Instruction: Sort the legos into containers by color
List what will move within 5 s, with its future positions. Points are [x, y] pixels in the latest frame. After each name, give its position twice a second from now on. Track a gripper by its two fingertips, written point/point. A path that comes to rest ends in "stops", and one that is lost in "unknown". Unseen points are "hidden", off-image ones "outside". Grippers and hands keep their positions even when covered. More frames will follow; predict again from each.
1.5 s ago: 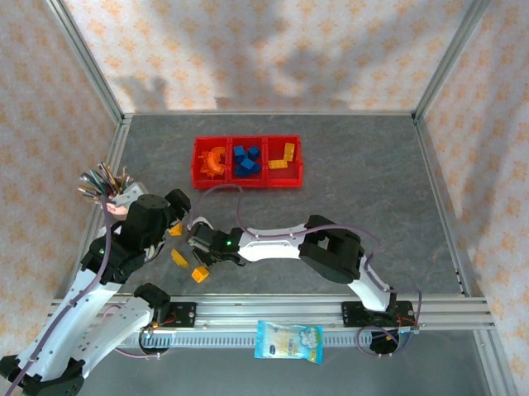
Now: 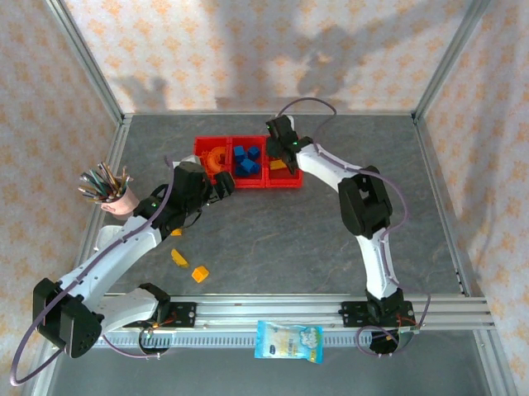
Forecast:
yellow square lego: [200, 274] [200, 274] [200, 274] [200, 274] hidden hidden hidden [252, 193] hidden hidden [292, 173]
robot's left gripper: [200, 191]/[227, 180] [191, 187]/[217, 174] [168, 206]/[195, 190] [156, 220]/[182, 201] [154, 222]/[179, 202] [155, 224]/[181, 204] [160, 220]/[185, 200] [181, 204]/[206, 188] [192, 197]/[218, 183] [185, 196]/[211, 181] [163, 210]/[189, 192]
robot's right gripper: [272, 146]/[285, 146] [257, 160]/[276, 158] [224, 217]/[245, 207] [200, 269]/[218, 250] [194, 278]/[208, 261] [201, 273]/[208, 264] [209, 257]/[215, 251] [263, 181]/[271, 180] [276, 147]/[288, 148] [263, 160]/[282, 159] [210, 225]/[230, 213]

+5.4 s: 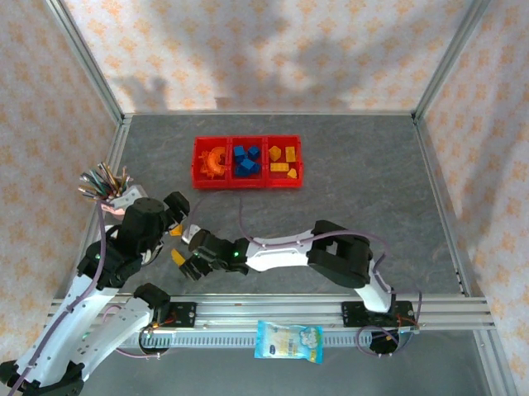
yellow curved lego: [179, 258] [179, 258] [181, 258] [195, 250] hidden hidden hidden [281, 157] stops
robot's left gripper: [153, 218]/[179, 199] [152, 220]/[178, 200] [152, 219]/[179, 200] [160, 209]/[187, 191] [183, 192]/[209, 176] [189, 186]/[215, 172] [171, 190]/[197, 174] [153, 207]/[179, 189] [145, 214]/[171, 193] stops
robot's right gripper: [186, 265]/[203, 247] [178, 268]/[190, 252] [182, 260]/[185, 255] [213, 226]/[216, 223] [276, 156]/[281, 156] [274, 149]/[288, 148] [231, 180]/[250, 173] [192, 232]/[209, 214] [175, 239]/[188, 218] [170, 238]/[177, 221] [178, 236]/[183, 226]

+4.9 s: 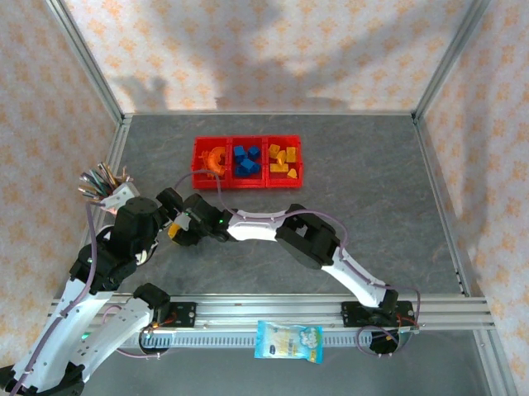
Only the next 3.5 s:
large yellow lego block: [174, 230] [208, 198] [259, 149] [273, 135] hidden [291, 146] stops
robot's left gripper: [145, 214]/[171, 194] [150, 207]/[176, 188] [178, 191]/[205, 175] [184, 187]/[210, 171] [168, 181]/[197, 167] [135, 201]/[164, 187] [144, 191]/[173, 182] [142, 188]/[171, 179]
robot's right gripper: [175, 236]/[179, 226] [205, 205]/[212, 197] [263, 154]/[272, 151] [270, 139]/[284, 137] [294, 135]/[323, 137] [365, 186]/[392, 197] [361, 182]/[388, 189] [359, 181]/[387, 188]

